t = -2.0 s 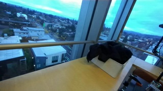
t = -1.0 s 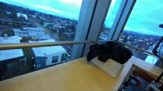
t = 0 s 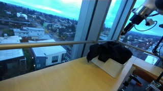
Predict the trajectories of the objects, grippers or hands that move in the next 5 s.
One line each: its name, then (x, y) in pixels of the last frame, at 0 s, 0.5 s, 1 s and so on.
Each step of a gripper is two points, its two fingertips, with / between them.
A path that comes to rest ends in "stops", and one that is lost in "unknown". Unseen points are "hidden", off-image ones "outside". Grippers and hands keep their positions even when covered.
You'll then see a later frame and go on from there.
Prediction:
black jacket: (110, 52) (110, 52) (110, 52) (110, 53) (110, 53) (110, 52) (113, 45) (112, 34) (106, 25) (97, 27) (90, 35)
gripper: (123, 35)/(121, 35) (120, 41)/(116, 43) (119, 48)/(115, 50) (121, 51)/(117, 53) (119, 55)/(115, 56) (115, 50)/(114, 50) (120, 31)/(119, 31) (120, 7)/(119, 6) outside outside outside

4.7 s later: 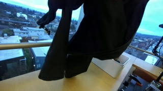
black jacket: (93, 29) (88, 39) (85, 51) (82, 65) (79, 67) (79, 69) (78, 70) stops
gripper: outside outside (92, 15)/(91, 15) (90, 41)/(89, 42) (89, 49)/(88, 50) (99, 31)/(95, 31) (109, 34)/(104, 34) (116, 41)/(111, 42) (118, 48)/(113, 49) (118, 53)/(113, 54) (115, 56)/(110, 57)

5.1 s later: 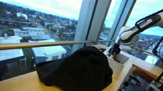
black jacket: (78, 70) (78, 70) (78, 70) (78, 70) (78, 70) (78, 70) (78, 70) (78, 70) (78, 71) (77, 72) (76, 73)
large cream towel: (108, 54) (107, 54) (107, 53) (106, 51) (105, 47) (104, 32) (104, 15) (100, 3) (90, 6) (83, 24) (81, 45)
brown plush toy: (115, 55) (115, 56) (114, 55) (113, 51) (116, 40) hidden hidden hidden hidden hidden (101, 16)
dark grey garment: (112, 58) (112, 58) (112, 58) (112, 56) (111, 50) (103, 39) (94, 28) (83, 15) (72, 23) (70, 47) (73, 63)
purple checkered cloth: hidden hidden hidden hidden (114, 58) (110, 49) (105, 39) (100, 30) (95, 37) (93, 56) (94, 67)
gripper: (115, 56)/(109, 56) (113, 59)/(107, 58) (111, 59)/(108, 58) (109, 53)/(108, 53) (109, 43)/(108, 43) (110, 24)/(109, 23) outside outside outside outside (89, 25)/(87, 24)

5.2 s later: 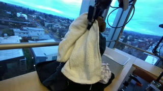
large cream towel: (81, 51) (79, 62) (81, 66) (83, 69) (84, 72) stops
brown plush toy: (100, 24) (101, 39) (103, 47) (105, 54) (106, 61) (106, 62) (106, 63) stops
dark grey garment: (74, 67) (76, 74) (77, 77) (77, 79) (78, 81) stops
purple checkered cloth: (94, 70) (93, 77) (90, 77) (87, 77) (84, 77) stops
gripper: (90, 30)/(89, 30) (92, 43)/(90, 43) (94, 60)/(93, 61) (98, 65)/(97, 66) (100, 62)/(97, 63) (103, 49)/(98, 49) (109, 39)/(104, 39) (111, 44)/(106, 44) (111, 53)/(106, 53) (112, 60)/(107, 60) (115, 64)/(110, 64)

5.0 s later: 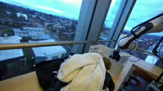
large cream towel: (83, 73) (83, 73) (83, 73) (83, 73) (83, 73) (83, 73) (83, 73) (83, 73) (82, 75) (84, 77) (84, 77)
brown plush toy: (106, 63) (106, 63) (106, 63) (106, 63) (106, 63) (106, 63) (106, 63) (106, 63) (105, 64) (105, 67) (105, 69)
small cream cloth: (106, 57) (106, 57) (105, 57) (105, 56) (101, 46) (97, 36) (87, 28) (79, 39) (80, 51) (80, 56) (80, 57)
plush radish with green leaves: hidden hidden hidden hidden hidden (100, 40) (92, 36) (86, 48) (86, 57) (87, 62) (87, 64)
gripper: (115, 64)/(110, 64) (113, 62)/(108, 62) (109, 63)/(106, 63) (106, 60)/(105, 60) (105, 50)/(104, 50) (101, 38)/(100, 38) (92, 29)/(91, 29) (86, 42)/(85, 42) (87, 54)/(85, 55) (88, 63)/(87, 64) (89, 61)/(85, 65)

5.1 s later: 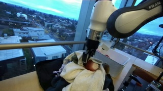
gripper: (89, 61)/(85, 65) (91, 51)/(84, 55) (94, 44)/(88, 47) (100, 44)/(94, 46) (107, 41)/(101, 42) (110, 40)/(105, 41) (111, 42)/(105, 43) (107, 48)/(103, 49) (103, 50)/(99, 51) (102, 56)/(98, 56) (102, 60)/(97, 60)

